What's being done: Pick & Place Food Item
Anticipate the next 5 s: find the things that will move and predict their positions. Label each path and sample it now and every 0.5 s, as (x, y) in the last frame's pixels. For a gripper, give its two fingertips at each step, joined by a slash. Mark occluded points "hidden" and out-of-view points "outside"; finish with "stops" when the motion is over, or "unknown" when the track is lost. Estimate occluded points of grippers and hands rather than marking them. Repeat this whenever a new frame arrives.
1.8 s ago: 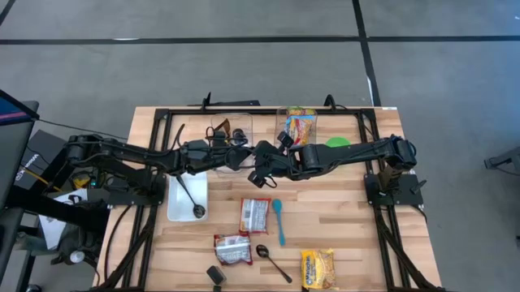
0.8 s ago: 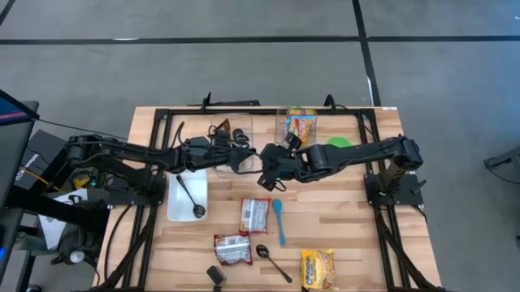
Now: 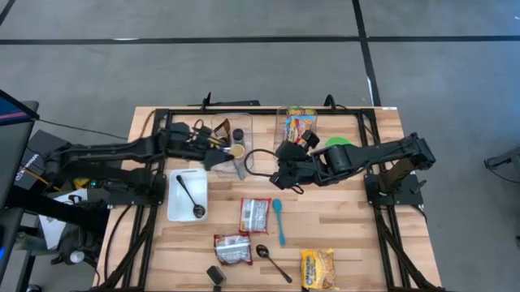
silver metal spoon: (235, 163) (202, 174) (196, 180) (190, 186) (190, 191) (193, 194) (196, 196) stops
robot's left gripper: (234, 158)/(234, 158) (204, 170)/(204, 170) (188, 179)/(188, 179) (189, 183)/(189, 183) (192, 187)/(192, 187) (193, 191)/(193, 191) (193, 192)/(194, 191) (207, 185)/(207, 185) (214, 173)/(214, 173) (199, 143)/(199, 143) (204, 144)/(204, 144)

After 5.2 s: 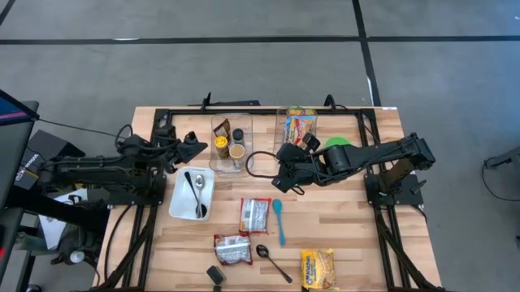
robot's right gripper: (280, 157)/(282, 154) (280, 162)/(282, 159) (280, 184)/(282, 181) (283, 193)/(286, 191) (284, 196)/(286, 194) (285, 207)/(288, 205) (279, 211)/(282, 211) (280, 218)/(283, 217) (278, 215)/(285, 213) (277, 214)/(285, 212) (275, 220)/(282, 219)

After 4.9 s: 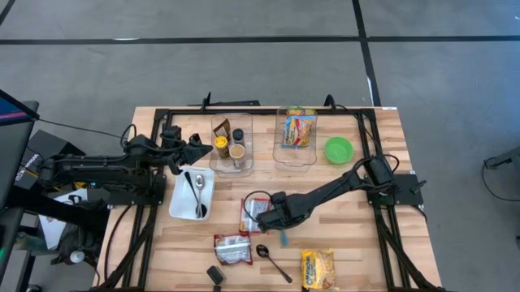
teal plastic spoon: (281, 222) (281, 223) (281, 223) (281, 223) (282, 223) (282, 223) (285, 222) (289, 220) (290, 216) (282, 206) (265, 192)
robot's right gripper: (276, 220)/(283, 218) (276, 220)/(283, 218) (280, 217)/(286, 216) (281, 217)/(286, 216) (281, 217)/(287, 216) (283, 218)/(289, 216) (285, 218)/(287, 217) (287, 216)/(288, 216) (289, 213)/(290, 212) (280, 200)/(281, 200) (257, 190)/(258, 189)

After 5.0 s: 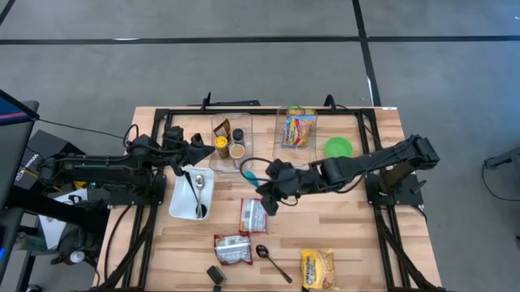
teal plastic spoon: (265, 192) (240, 185) (239, 187) (229, 199) stops
robot's left gripper: (215, 149)/(215, 149) (213, 162)/(213, 163) (210, 169)/(209, 170) (218, 171)/(212, 178) (217, 175)/(212, 182) (219, 175)/(214, 182) (218, 172)/(214, 178) (218, 168)/(214, 173) (218, 170)/(217, 172) stops
robot's right gripper: (257, 190)/(258, 189) (236, 182)/(236, 181) (235, 187)/(235, 186) (224, 196)/(224, 195) (223, 197)/(223, 196) (223, 197)/(223, 196) (223, 197)/(223, 196) (223, 193)/(222, 192) stops

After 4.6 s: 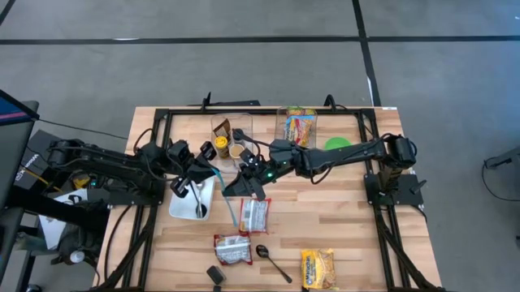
teal plastic spoon: (226, 196) (225, 196) (224, 196) (224, 196) (237, 182) (241, 177) (230, 181) (214, 189) (203, 192) (196, 190) (195, 191)
robot's left gripper: (218, 171)/(218, 171) (220, 171)/(219, 171) (219, 171)/(219, 171) (220, 171)/(220, 171) (223, 158)/(223, 158) (233, 155)/(233, 155) (220, 158)/(220, 158) (209, 170)/(209, 170) (197, 171)/(197, 171) (189, 166)/(189, 166) (187, 171)/(187, 171)
robot's right gripper: (223, 194)/(222, 192) (225, 193)/(224, 191) (228, 195)/(227, 193) (241, 182)/(241, 180) (265, 162)/(265, 161) (265, 168)/(265, 168) stops

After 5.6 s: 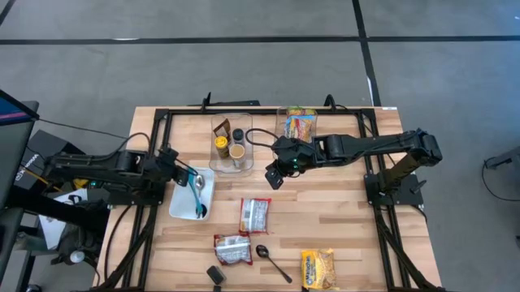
robot's left gripper: (188, 173)/(188, 173) (187, 173)/(189, 174) (191, 172)/(194, 173) (211, 153)/(212, 155) (203, 153)/(203, 153) stops
robot's right gripper: (267, 168)/(267, 168) (267, 168)/(267, 168) (267, 168)/(267, 168) (267, 168)/(267, 168) (267, 168)/(267, 168) (269, 170)/(269, 170) (281, 190)/(281, 190) (278, 202)/(278, 202) (279, 202)/(279, 202) (276, 200)/(281, 201) (275, 200)/(281, 201)

